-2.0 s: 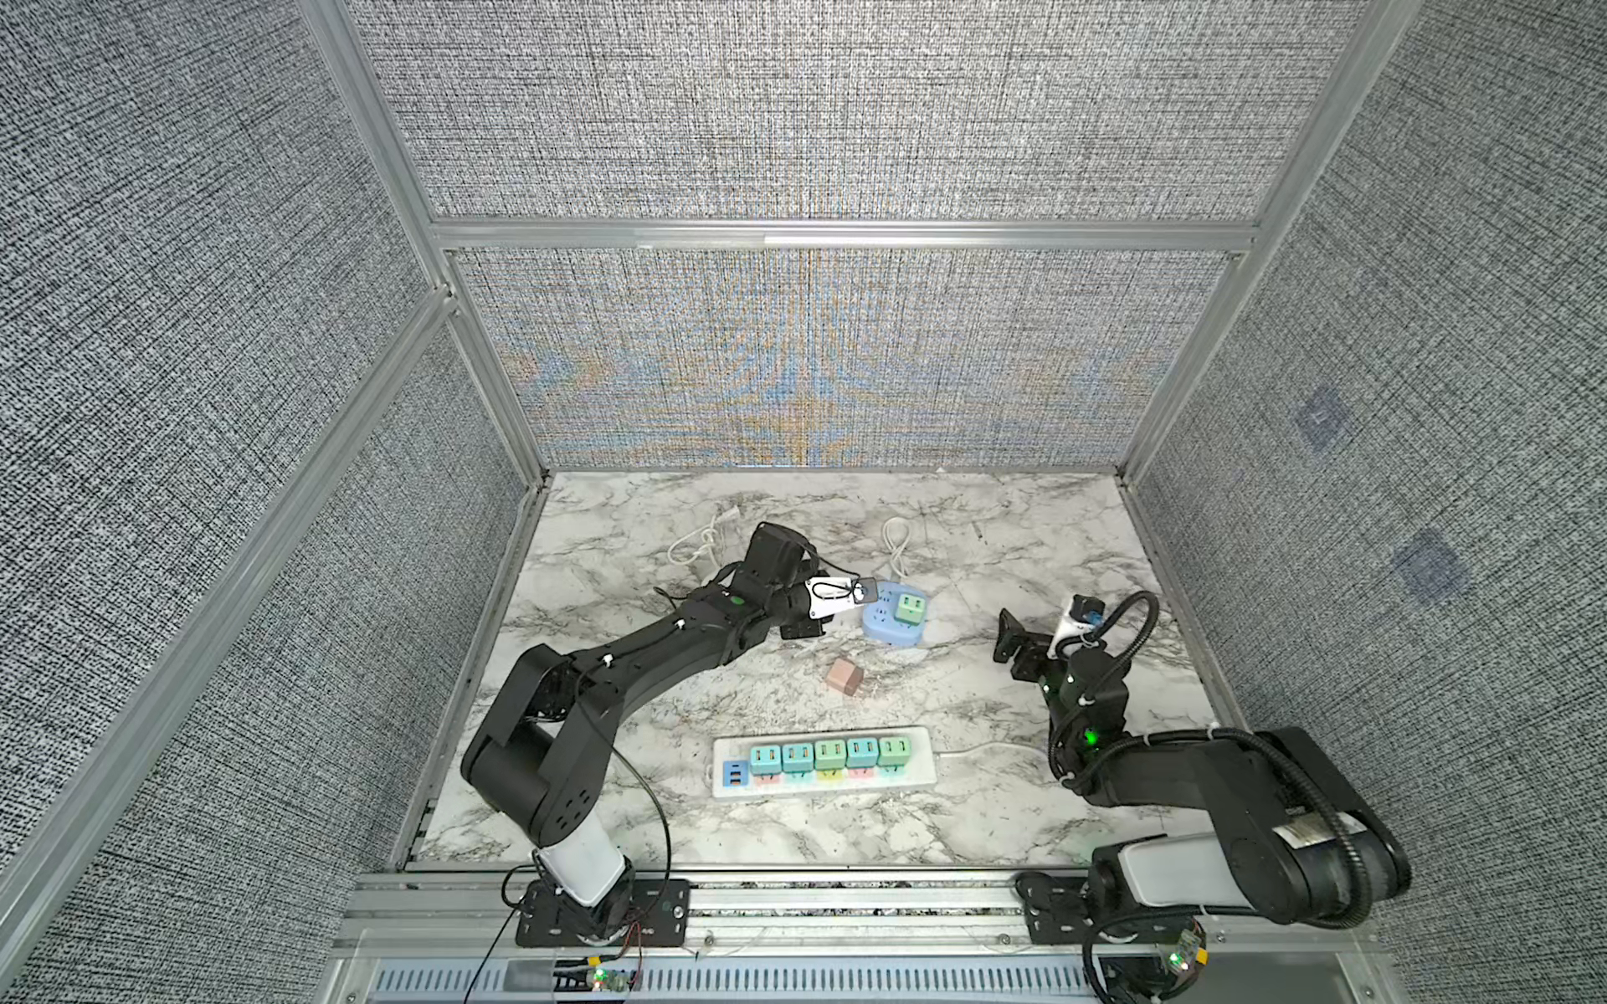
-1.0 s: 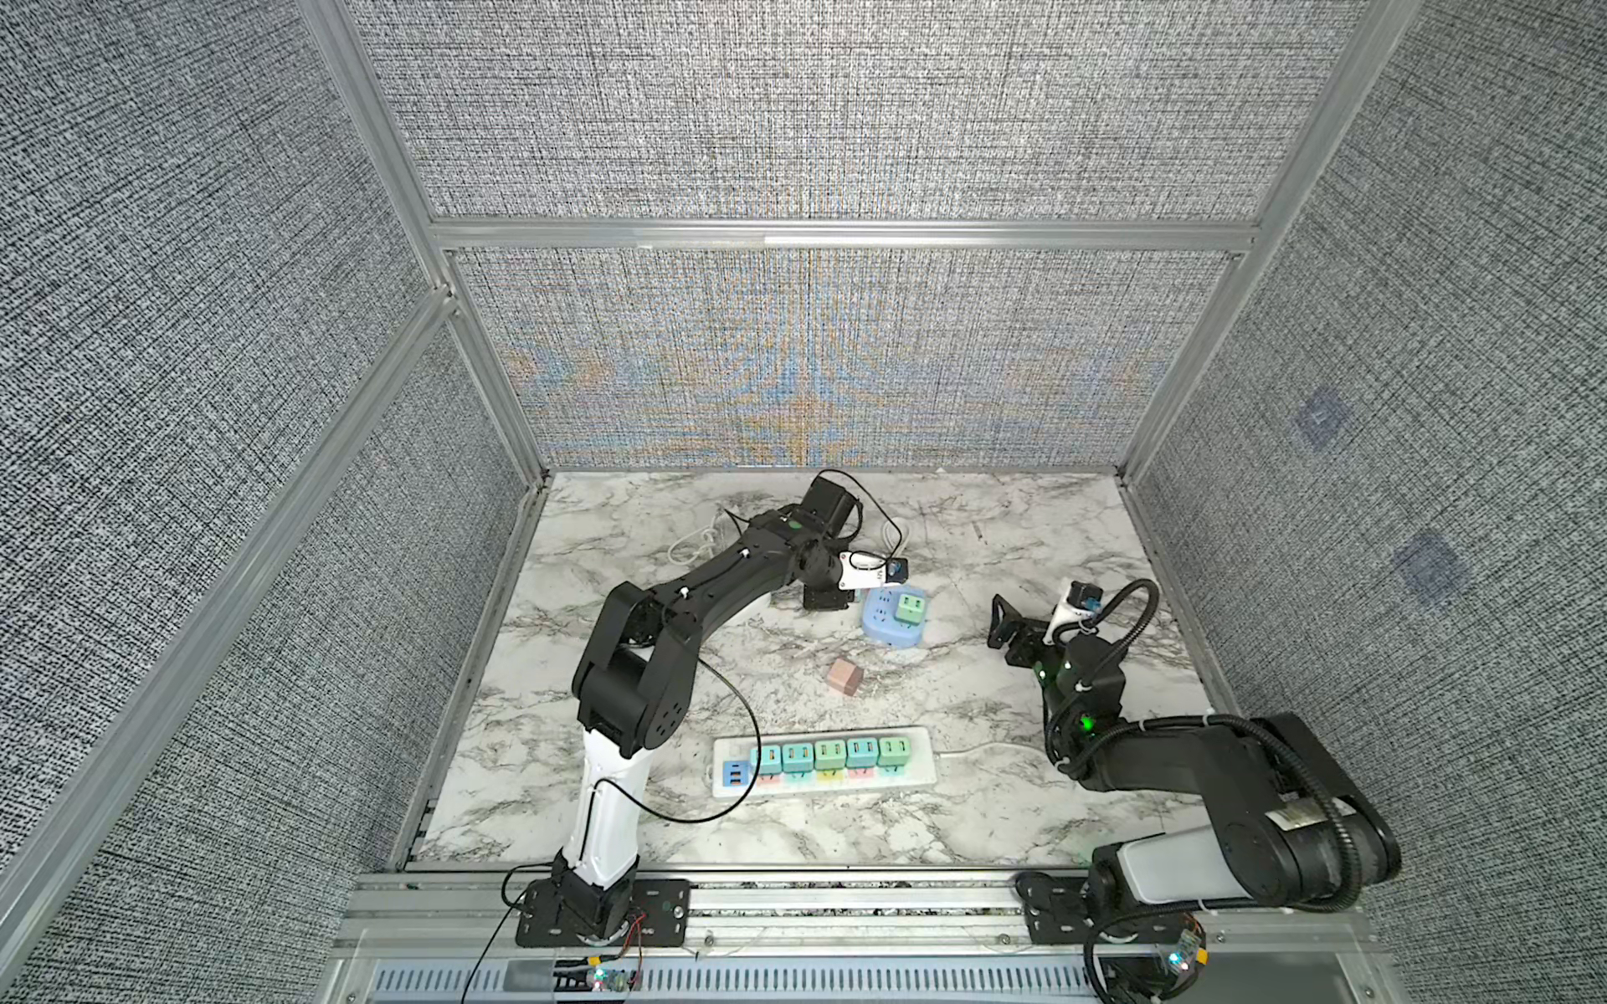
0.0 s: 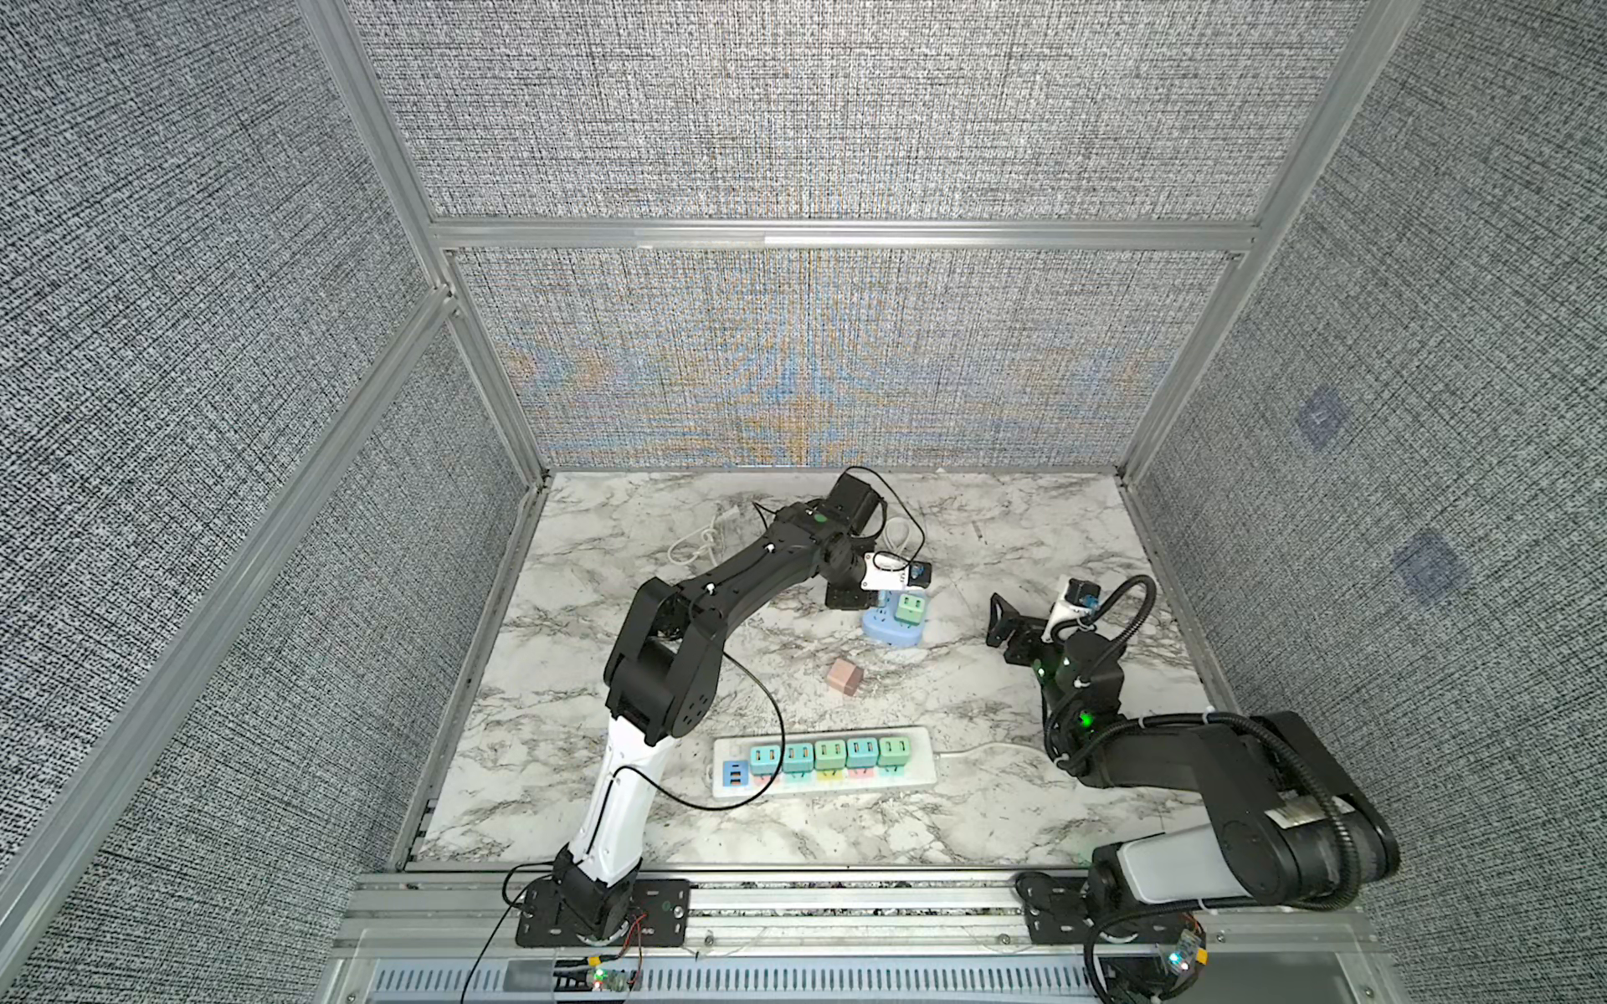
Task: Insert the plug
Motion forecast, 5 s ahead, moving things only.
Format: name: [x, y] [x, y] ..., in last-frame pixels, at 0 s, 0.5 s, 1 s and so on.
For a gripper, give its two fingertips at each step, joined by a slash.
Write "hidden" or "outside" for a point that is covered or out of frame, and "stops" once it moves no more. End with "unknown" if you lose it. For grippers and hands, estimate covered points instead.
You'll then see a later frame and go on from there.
left gripper: [879, 607]/[879, 592] [881, 610]/[881, 595] [884, 610]/[884, 595] [890, 613]/[890, 598] [895, 617]/[895, 602] [894, 629]/[895, 598] [896, 625]/[896, 582] [807, 553]/[757, 532] [752, 516]/[688, 504] [750, 531]/[724, 509] [751, 550]/[750, 521]

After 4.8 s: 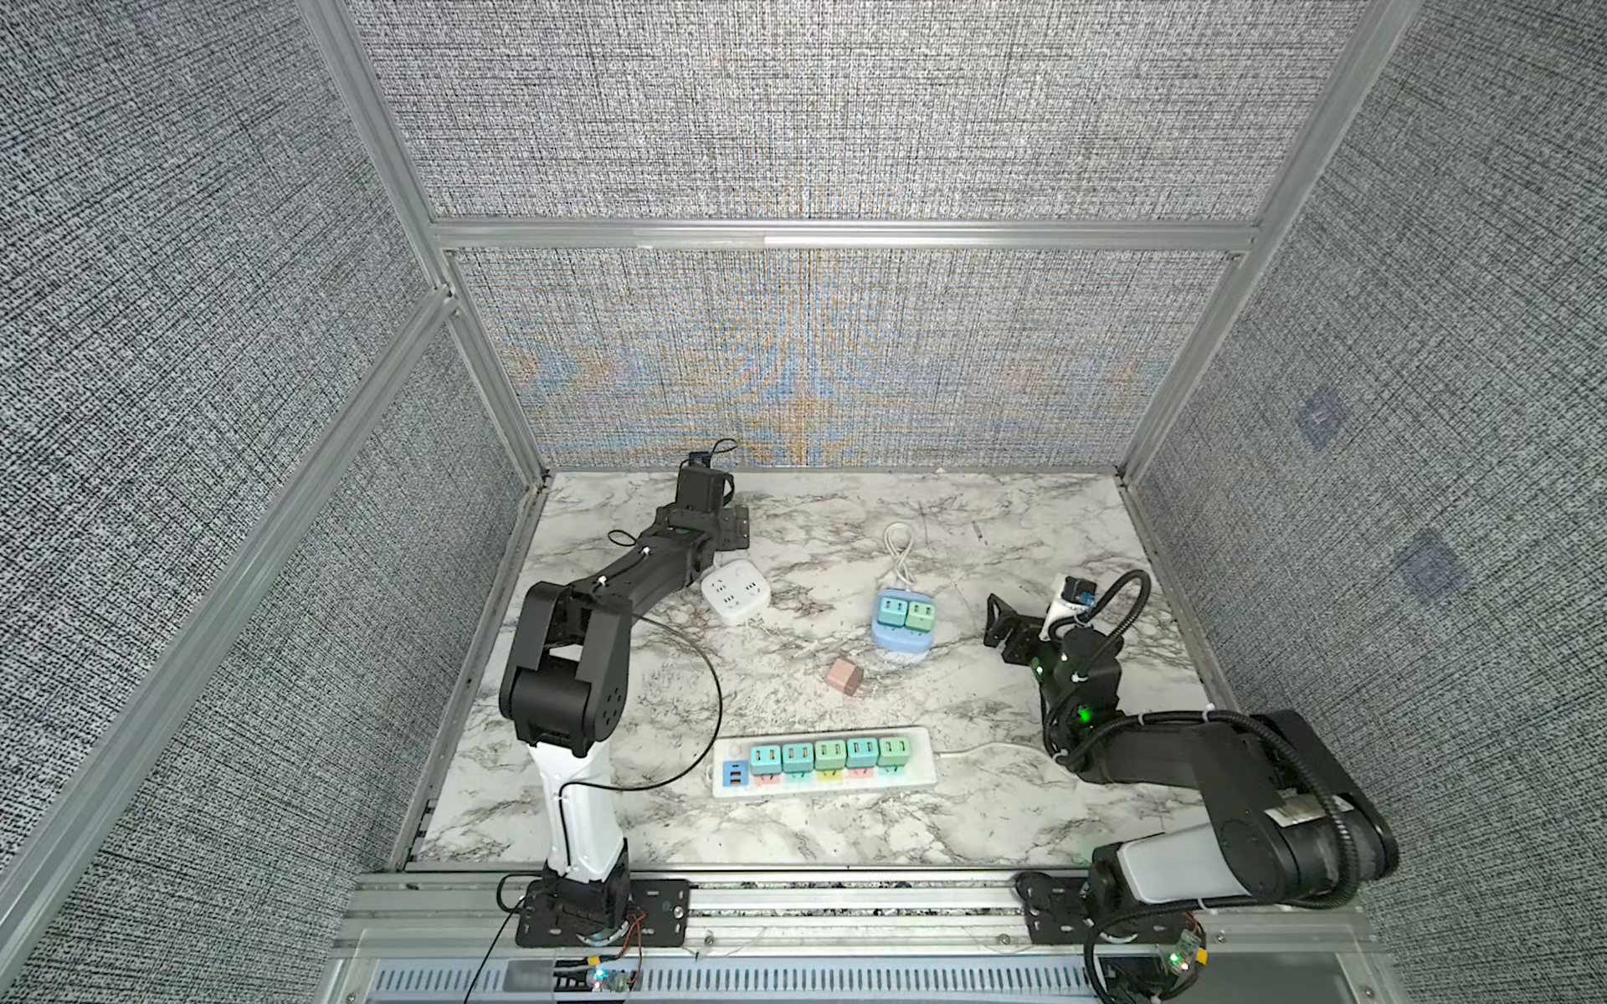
white square socket: [736, 592] [736, 592] [737, 594] [739, 596] [741, 597] [745, 615] [749, 633] stops
left gripper: [748, 540]/[746, 512] [756, 565]/[756, 535] [764, 587]/[765, 553] [769, 591]/[770, 558] [771, 567]/[768, 540] [769, 594]/[759, 572] [767, 622]/[750, 604] [732, 639]/[690, 633] [684, 646]/[609, 654] stops
right gripper: [989, 595]/[1037, 612] [989, 595]/[1037, 612] [989, 593]/[1037, 611] [989, 592]/[1037, 610] [989, 592]/[1037, 610] [954, 600]/[999, 607] [918, 607]/[962, 604] [880, 637]/[913, 619] [842, 676]/[862, 645] [836, 686]/[852, 658] [832, 662]/[845, 644]

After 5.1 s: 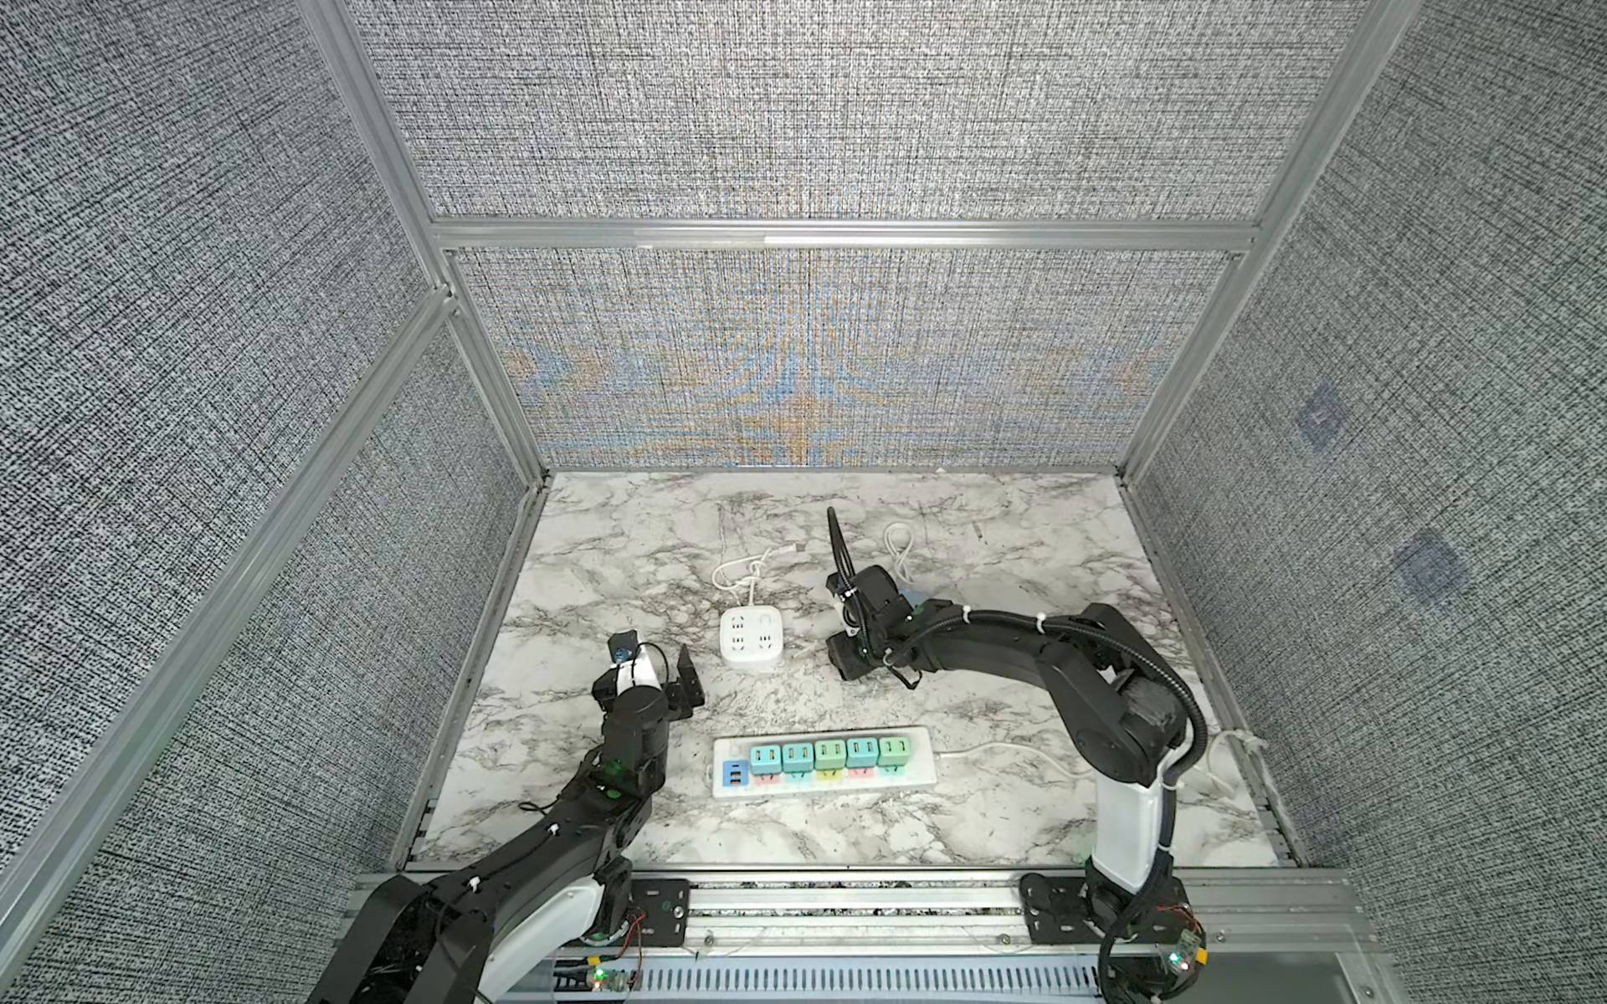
pink plug: hidden hidden hidden hidden [869, 633] [864, 638] [857, 644] [847, 651] [839, 654] [839, 654] [837, 640]
left gripper: [686, 645]/[613, 653] [687, 645]/[614, 653] [688, 645]/[615, 653] [706, 623]/[639, 629] [753, 621]/[702, 606] [799, 638]/[757, 614] [836, 654]/[802, 626] [845, 664]/[822, 635] [845, 669]/[834, 643] [847, 666]/[837, 646] [846, 647]/[834, 631]
right gripper: [831, 655]/[844, 640] [835, 657]/[847, 642] [838, 660]/[851, 645] [839, 652]/[853, 637] [853, 636]/[872, 625] [852, 641]/[871, 629] [847, 651]/[864, 636] [841, 659]/[855, 643] [832, 664]/[846, 646] [833, 664]/[848, 645] [841, 686]/[874, 638]

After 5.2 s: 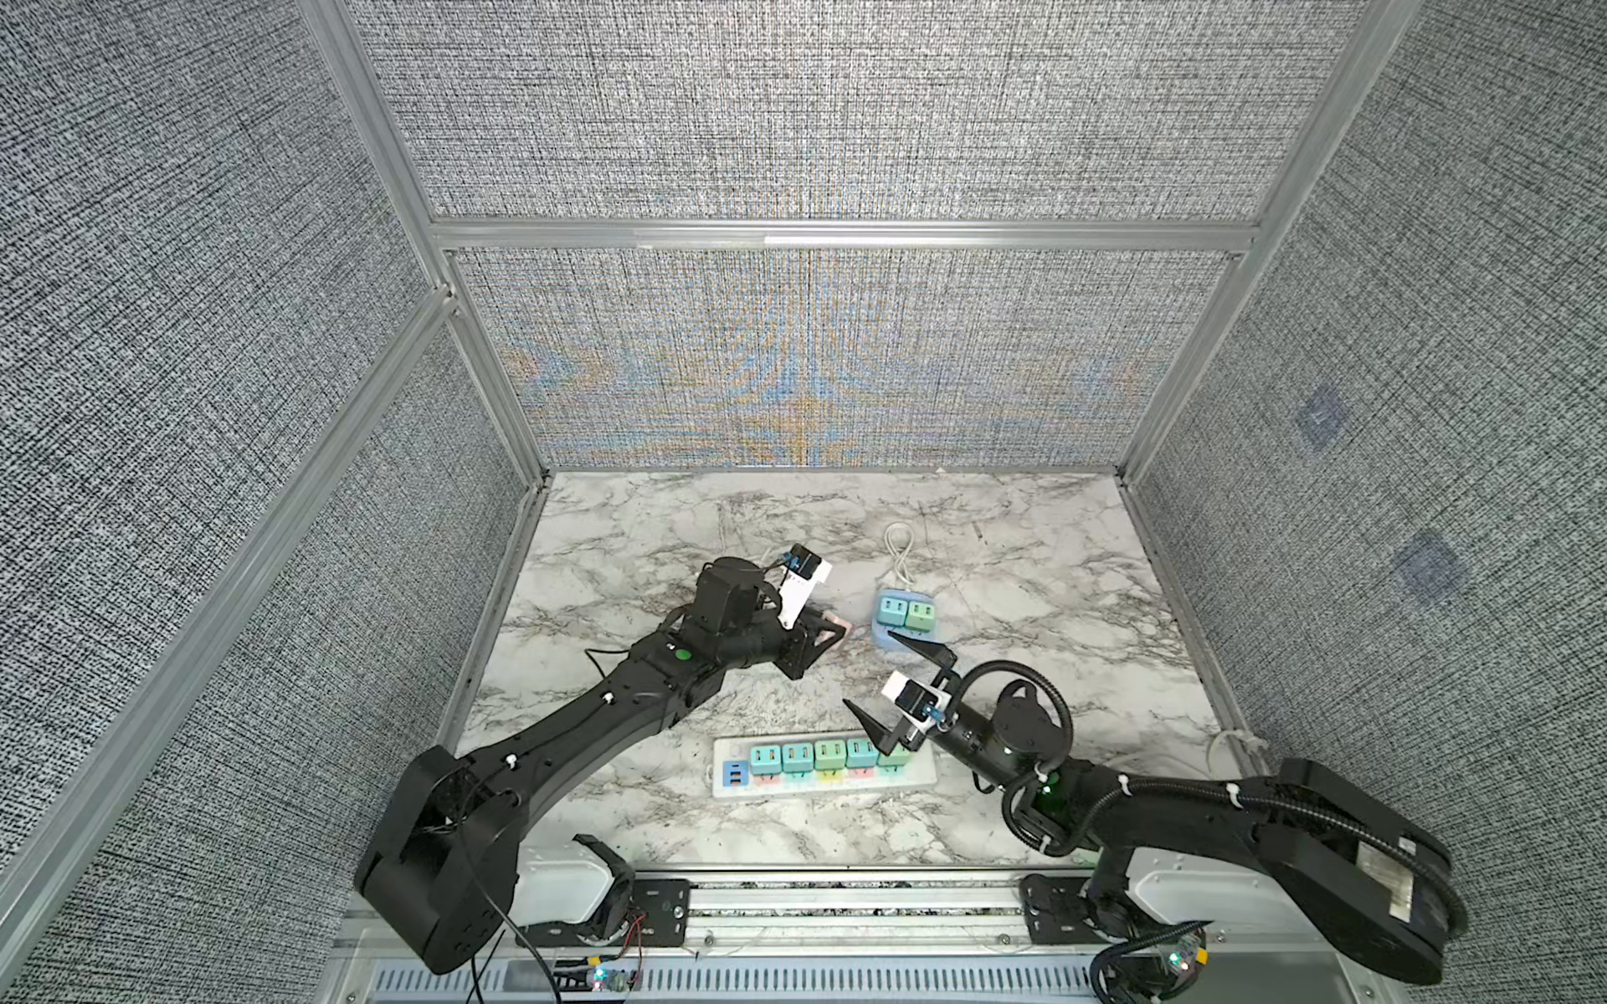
pink plug: [834, 630] hidden hidden hidden [766, 633] stops
left gripper: [844, 635]/[831, 620] [792, 637]/[783, 622] [767, 638]/[762, 622] [763, 638]/[763, 622] [765, 644]/[765, 627] [766, 641]/[766, 623] [770, 638]/[768, 620] [766, 646]/[757, 612] [753, 651]/[733, 605] [712, 628]/[670, 604] [672, 606]/[608, 603]
right gripper: [844, 700]/[889, 633] [922, 647]/[974, 621] [967, 618]/[1021, 616] [982, 610]/[1035, 617] [980, 608]/[1035, 615] [981, 607]/[1035, 615] [982, 607]/[1035, 615] [1032, 586]/[1077, 599] [1078, 567]/[1117, 583] [1058, 581]/[1105, 589] [1038, 594]/[1092, 595]

